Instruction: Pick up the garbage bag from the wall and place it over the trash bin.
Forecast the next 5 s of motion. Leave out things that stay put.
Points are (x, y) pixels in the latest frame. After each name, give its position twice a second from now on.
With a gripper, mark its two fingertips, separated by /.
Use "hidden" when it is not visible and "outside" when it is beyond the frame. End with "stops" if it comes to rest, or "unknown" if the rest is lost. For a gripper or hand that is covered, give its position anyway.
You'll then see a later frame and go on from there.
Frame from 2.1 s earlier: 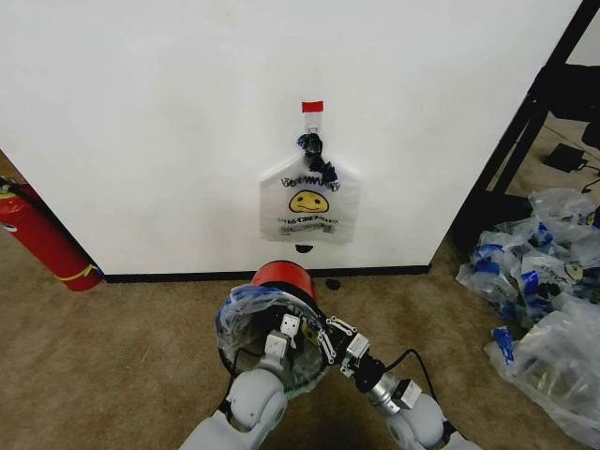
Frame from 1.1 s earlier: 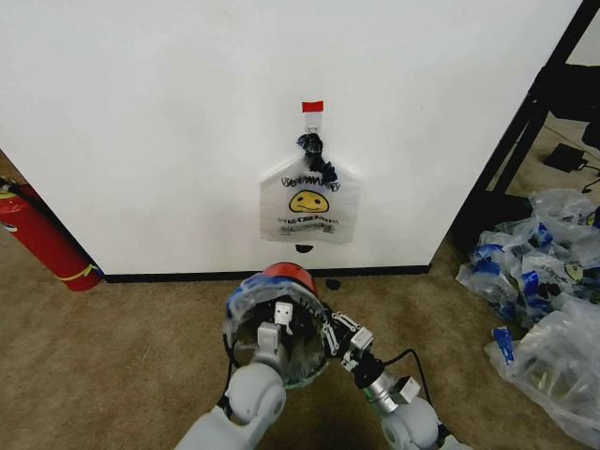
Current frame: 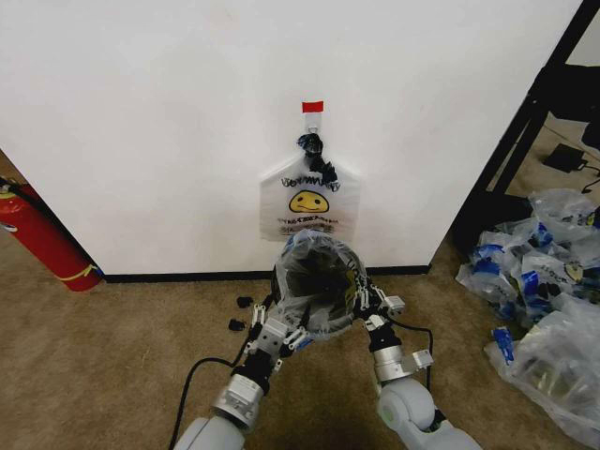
red trash bin: (316, 284) (315, 283) (314, 280) (313, 279) (315, 278) (317, 278) (313, 285) (325, 279) (336, 271) (337, 271) (332, 273)
translucent garbage bag with blue handles: (318, 286) (316, 286) (316, 283) (314, 281) (313, 280) (314, 280) (310, 288) (318, 282) (330, 271) stops
robot's left gripper: (278, 292)/(308, 307) (249, 274)/(287, 290) (255, 280)/(293, 297) (242, 275)/(278, 289) (225, 270)/(261, 283) (221, 271)/(257, 283) (220, 267)/(255, 280) (218, 269)/(254, 282) (249, 278)/(283, 290) (265, 287)/(294, 301) (265, 284)/(277, 288)
robot's right gripper: (359, 266)/(359, 266) (357, 266)/(357, 266) (358, 264)/(357, 264) (357, 264)/(356, 264) (360, 262)/(360, 262) (363, 261)/(362, 261) (354, 269)/(353, 269) (369, 262)/(368, 262) (382, 260)/(382, 260) stops

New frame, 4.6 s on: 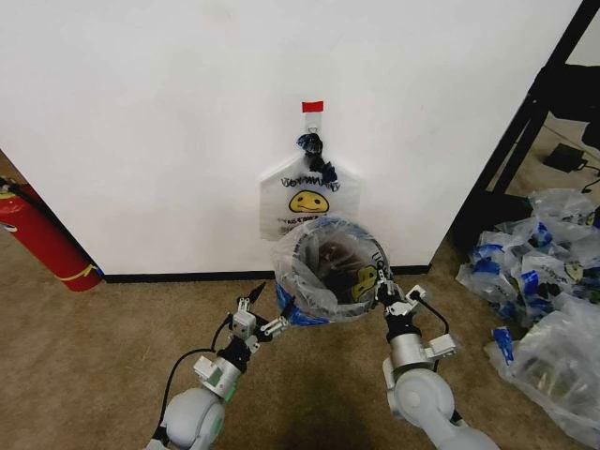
red trash bin: (337, 271) (331, 273) (326, 275) (324, 276) (324, 276) (323, 276) (331, 296) (334, 322) (340, 320) (338, 317) (337, 315)
translucent garbage bag with blue handles: (330, 270) (326, 272) (323, 273) (322, 274) (322, 274) (322, 275) (329, 299) (337, 328) (343, 330) (341, 327) (339, 324)
robot's left gripper: (265, 285)/(290, 296) (266, 284)/(274, 287) (271, 291)/(271, 291) (272, 294)/(273, 294) (265, 288)/(272, 292) (255, 290)/(278, 309) (239, 286)/(263, 318) (267, 265)/(291, 280) (276, 283)/(301, 291) (289, 282)/(309, 287) (300, 279)/(307, 281)
robot's right gripper: (382, 262)/(381, 262) (381, 262)/(380, 261) (374, 264)/(373, 264) (364, 268)/(363, 268) (365, 266)/(364, 266) (369, 263)/(368, 263) (370, 274)/(369, 274) (371, 291)/(371, 292) (375, 292)/(374, 292) (372, 290)/(372, 291) (373, 286)/(373, 287)

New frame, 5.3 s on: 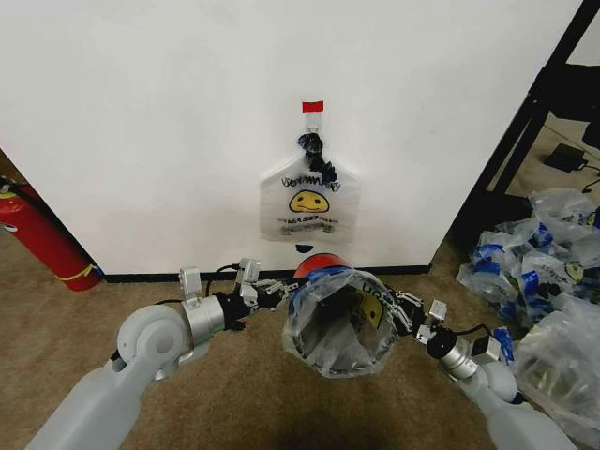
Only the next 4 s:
red trash bin: (337, 313) (328, 321) (324, 329) (322, 320) (314, 323) (314, 327) (313, 330) stops
translucent garbage bag with blue handles: (339, 323) (330, 327) (324, 334) (319, 323) (309, 324) (309, 327) (309, 330) stops
robot's left gripper: (305, 279)/(305, 280) (309, 276)/(309, 276) (296, 268)/(296, 268) (283, 262)/(290, 264) (221, 256)/(245, 255) (219, 283)/(250, 283) (224, 284)/(255, 285) (217, 265)/(251, 267) (187, 236)/(228, 239)
robot's right gripper: (374, 284)/(373, 285) (365, 290)/(364, 291) (360, 296)/(359, 297) (360, 286)/(359, 286) (355, 299)/(354, 299) (350, 307)/(349, 307) (358, 318)/(346, 312) (388, 272)/(358, 274) (450, 277)/(403, 277)

